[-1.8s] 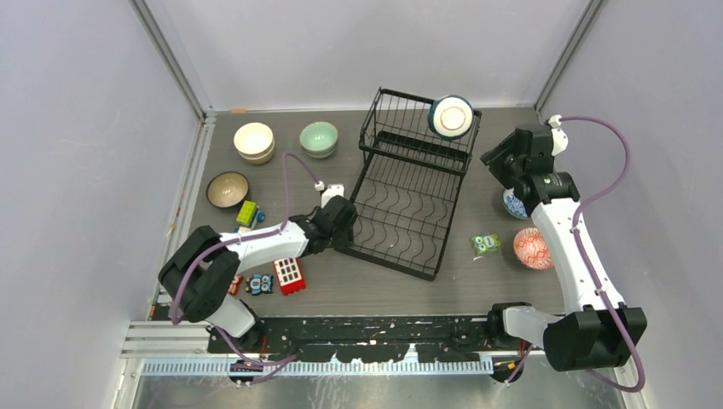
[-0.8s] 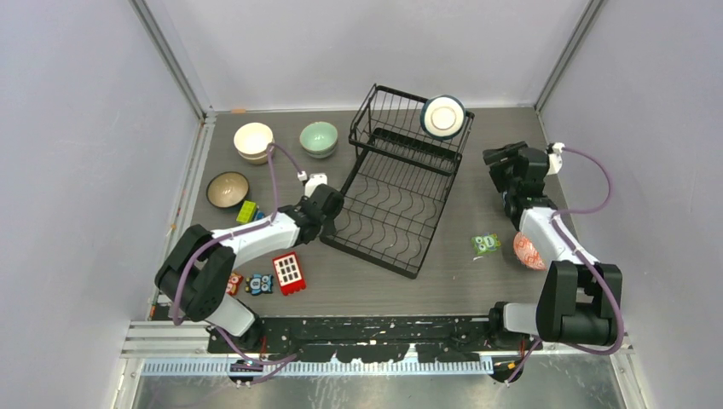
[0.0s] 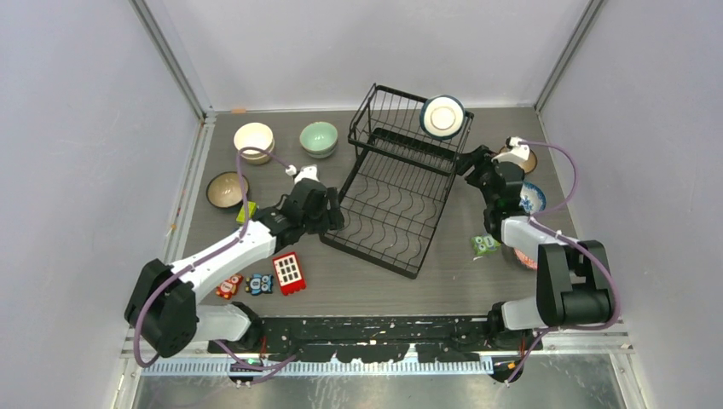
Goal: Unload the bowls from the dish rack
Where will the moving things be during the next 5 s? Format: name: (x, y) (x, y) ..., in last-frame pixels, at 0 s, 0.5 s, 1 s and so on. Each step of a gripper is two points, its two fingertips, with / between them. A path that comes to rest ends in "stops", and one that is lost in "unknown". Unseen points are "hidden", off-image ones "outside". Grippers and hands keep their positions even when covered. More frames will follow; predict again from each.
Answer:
black wire dish rack: (400, 180) (400, 180) (400, 180) (400, 180) (400, 180) (400, 180) (398, 178) (393, 178) (391, 176) (389, 171) (389, 169)
robot's left gripper: (317, 222)/(341, 218) (312, 230)/(336, 225) (313, 231)/(336, 226) (314, 253)/(343, 240) (335, 261)/(356, 239) (342, 252)/(347, 246) (342, 243)/(343, 242) (324, 237)/(325, 236) (319, 232)/(319, 232) (313, 221)/(314, 221) (312, 217)/(313, 216)
robot's right gripper: (458, 155)/(476, 163) (455, 154)/(461, 156) (462, 158)/(463, 159) (472, 162)/(485, 169) (492, 181)/(506, 194) (494, 181)/(510, 196) (502, 160)/(522, 175) (486, 143)/(510, 159) (467, 112)/(488, 129) (478, 86)/(490, 109) (480, 87)/(486, 111)

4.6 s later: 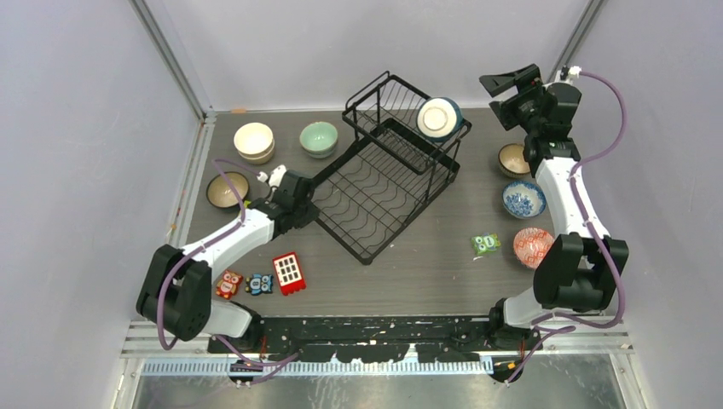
black wire dish rack: (389, 169) (388, 168) (385, 171) (383, 172) (383, 172) (383, 172) (387, 181) (390, 195) stops
teal and white bowl: (439, 119) (439, 119) (437, 120) (434, 122) (434, 122) (434, 124) (445, 137) (448, 159) stops
robot's left gripper: (313, 219)/(314, 219) (312, 216)/(312, 216) (309, 217)/(310, 217) (308, 220)/(309, 219) (308, 220)/(309, 219) (309, 220)/(310, 220) (311, 221)/(311, 220) (306, 232)/(313, 229) (287, 233)/(308, 224) (364, 156)/(385, 156) (414, 153)/(434, 153)
robot's right gripper: (483, 80)/(492, 103) (481, 85)/(486, 109) (474, 83)/(480, 106) (462, 96)/(468, 117) (464, 122)/(466, 140) (464, 128)/(464, 133) (474, 145)/(474, 150) (480, 171)/(484, 188) (490, 138)/(504, 160) (472, 126)/(484, 147) (468, 133)/(478, 154)

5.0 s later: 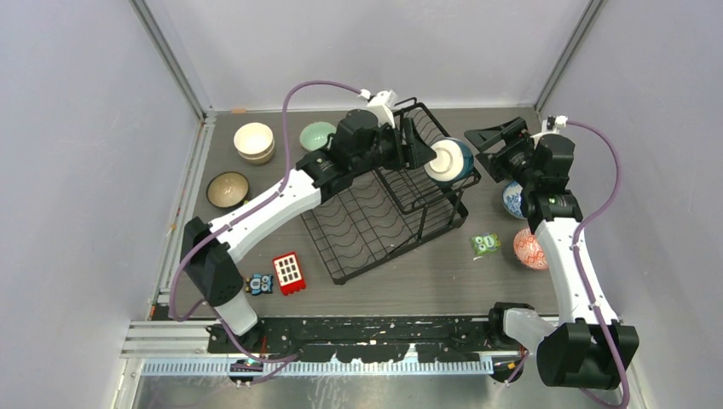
black wire dish rack: (390, 195) (390, 195) (390, 195) (390, 195) (388, 193) (383, 190) (377, 186) stops
teal and white bowl: (448, 160) (447, 160) (442, 159) (438, 154) (434, 151) (427, 147) (419, 146) (421, 153) (424, 138) (481, 138) (526, 216)
robot's left gripper: (414, 154)/(435, 154) (413, 155)/(432, 156) (410, 159)/(429, 159) (409, 159)/(427, 159) (406, 157)/(422, 157) (402, 154)/(417, 152) (393, 150)/(407, 148) (393, 149)/(406, 146) (379, 152)/(393, 149) (344, 156)/(361, 153) (299, 195)/(317, 194)
robot's right gripper: (468, 133)/(478, 154) (463, 139)/(471, 159) (457, 142)/(464, 158) (453, 134)/(457, 149) (447, 137)/(449, 148) (438, 134)/(439, 142) (425, 129)/(425, 133) (410, 136)/(409, 141) (409, 117)/(410, 122) (482, 95)/(489, 100) (511, 205)/(520, 209)

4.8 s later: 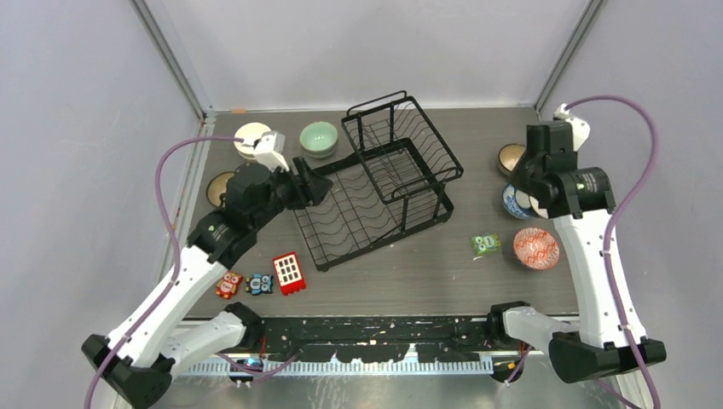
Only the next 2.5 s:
teal and white bowl: (533, 198) (512, 254) (474, 268) (456, 272) (450, 273) (445, 275)
robot's left gripper: (313, 183)/(331, 181) (290, 215)/(309, 215) (283, 231)/(301, 230) (282, 241)/(301, 239) stops
robot's right gripper: (517, 176)/(526, 180) (489, 243)/(498, 247) (444, 262)/(452, 263) (433, 265)/(441, 267) (426, 268)/(440, 271) (422, 253)/(451, 260)

